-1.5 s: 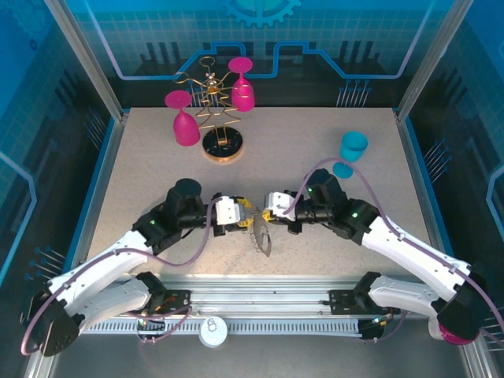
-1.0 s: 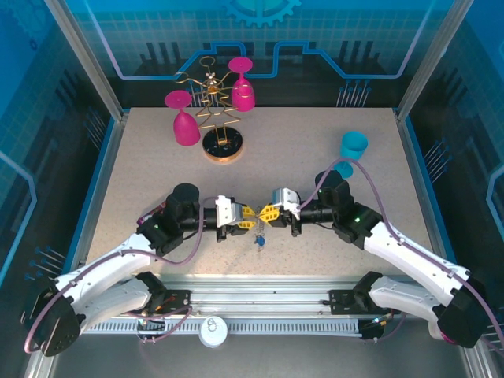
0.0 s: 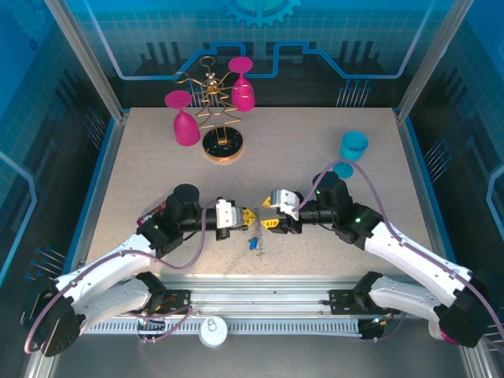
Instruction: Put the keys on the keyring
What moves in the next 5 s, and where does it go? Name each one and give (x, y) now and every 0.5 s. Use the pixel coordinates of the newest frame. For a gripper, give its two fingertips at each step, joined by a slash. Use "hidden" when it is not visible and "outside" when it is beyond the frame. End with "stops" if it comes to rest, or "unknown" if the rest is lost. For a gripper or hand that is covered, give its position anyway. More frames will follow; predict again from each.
large metal keyring plate: (257, 234) (245, 221) (233, 207) (222, 197) (216, 197) (215, 196) (217, 195) (228, 206) (232, 212) stops
key with blue tag: (253, 243) hidden hidden hidden hidden hidden hidden (234, 214) (235, 221) stops
key with black tag: (241, 226) (241, 226) (241, 226) (241, 226) (241, 226) hidden (247, 231) (269, 230) (272, 237) stops
robot's left gripper: (255, 218)/(255, 219) (252, 217)/(252, 218) (238, 196)/(238, 197) (215, 182)/(215, 182) (207, 180)/(208, 180) (207, 180)/(207, 180) (208, 180)/(208, 180) (222, 191)/(222, 192) (228, 200)/(228, 200) stops
robot's right gripper: (263, 222)/(264, 207) (275, 214)/(279, 200) (277, 206)/(284, 197) (256, 216)/(264, 212) (242, 232)/(252, 229) (245, 232)/(248, 231) (256, 232)/(256, 232) (278, 233)/(278, 233) (282, 241)/(282, 241) stops

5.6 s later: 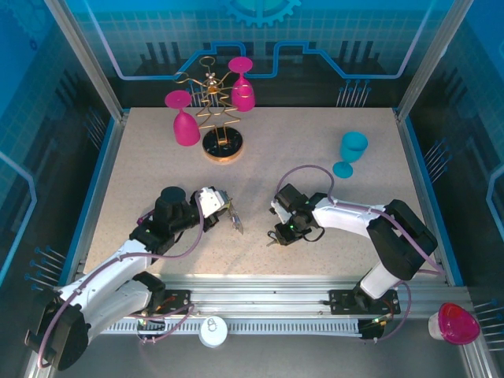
large metal keyring plate: (233, 213) (233, 213) (235, 214) (246, 218) (255, 222) (261, 225) stops
key with blue tag: (235, 224) (235, 224) (237, 225) (245, 230) (254, 232) (260, 235) stops
key with black tag: (272, 237) (273, 237) (277, 232) (273, 218) (267, 218) (262, 217) (262, 213) (263, 209) (262, 217) stops
robot's left gripper: (229, 201)/(229, 201) (229, 201)/(229, 201) (230, 202)/(230, 203) (247, 205)/(247, 205) (256, 212)/(256, 213) stops
robot's right gripper: (282, 240)/(284, 239) (282, 238)/(282, 238) (281, 226)/(282, 226) (273, 214)/(273, 213) (266, 215)/(266, 215) (261, 212)/(261, 212) (263, 207)/(263, 207) (265, 202)/(265, 201) (264, 213)/(264, 213) stops

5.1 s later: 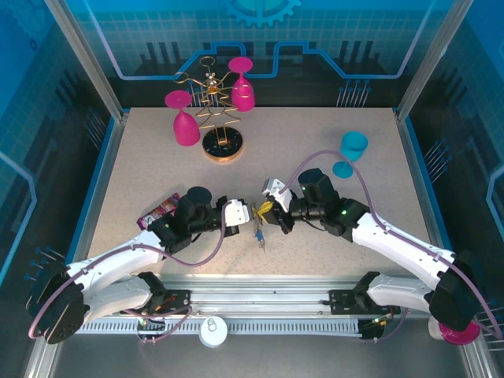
key with black tag: (259, 218) (259, 217) (259, 214) (268, 223) (277, 232) (282, 234) stops
robot's right gripper: (260, 212)/(260, 212) (260, 210)/(260, 209) (262, 206)/(262, 206) (262, 205)/(262, 205) (280, 223)/(280, 223) (283, 226)/(288, 224) (272, 215)/(274, 208) (265, 222)/(266, 216) (263, 217)/(263, 217) (260, 219)/(260, 219) (260, 220)/(260, 217)

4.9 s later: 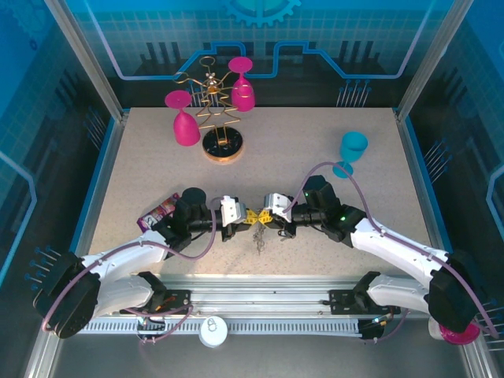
robot's right gripper: (260, 219)/(260, 219) (262, 219)/(262, 216) (263, 220)/(264, 214) (263, 219)/(263, 217) (261, 220)/(261, 220) (262, 222)/(265, 210) (292, 219)/(301, 216) (295, 238)/(305, 238) (284, 232)/(293, 230) (290, 232)/(295, 230) (289, 233)/(295, 232)

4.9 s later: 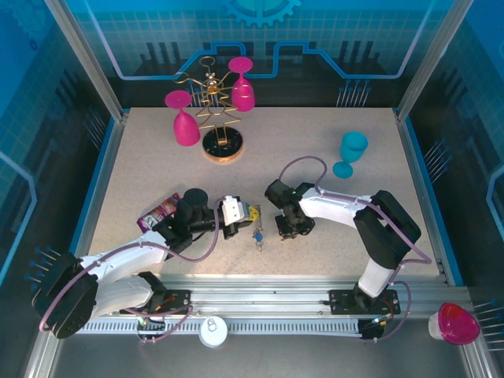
key with black tag: (286, 235) (286, 235) (286, 235) (286, 235) (286, 235) (286, 235) (283, 231) (285, 221) (278, 219) (268, 221) (263, 218)
robot's right gripper: (289, 233)/(296, 231) (293, 232)/(295, 231) (293, 232)/(296, 231) (293, 231)/(295, 230) (293, 230)/(294, 230) (293, 231)/(295, 230) (293, 230)/(294, 230) (288, 212)/(288, 212) (278, 215)/(278, 214) (267, 215)/(268, 215) (265, 214)/(265, 214)

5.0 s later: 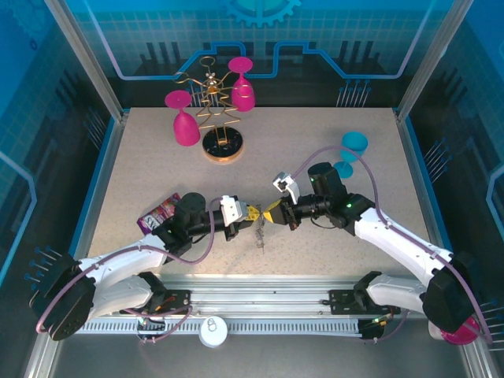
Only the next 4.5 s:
large metal keyring plate: (261, 227) (258, 225) (259, 225) (260, 223) (259, 221) (259, 220) (260, 220) (259, 221) (260, 217) (265, 224)
key with blue tag: (260, 236) (257, 235) (258, 234) (258, 233) (257, 230) (257, 229) (259, 229) (257, 230) (257, 226) (263, 233)
robot's left gripper: (259, 214)/(259, 214) (258, 212)/(258, 212) (259, 211)/(259, 212) (259, 207)/(259, 207) (259, 205)/(259, 206) (258, 206)/(259, 206) (258, 205)/(258, 205) (259, 203)/(259, 204) (260, 201)/(260, 201) (263, 207)/(263, 207)
robot's right gripper: (265, 214)/(265, 214) (266, 210)/(266, 209) (266, 208)/(266, 208) (268, 205)/(268, 205) (265, 207)/(265, 207) (265, 206)/(265, 205) (265, 205)/(265, 205) (264, 208)/(269, 205) (276, 208)/(282, 198) (272, 211)/(274, 206)

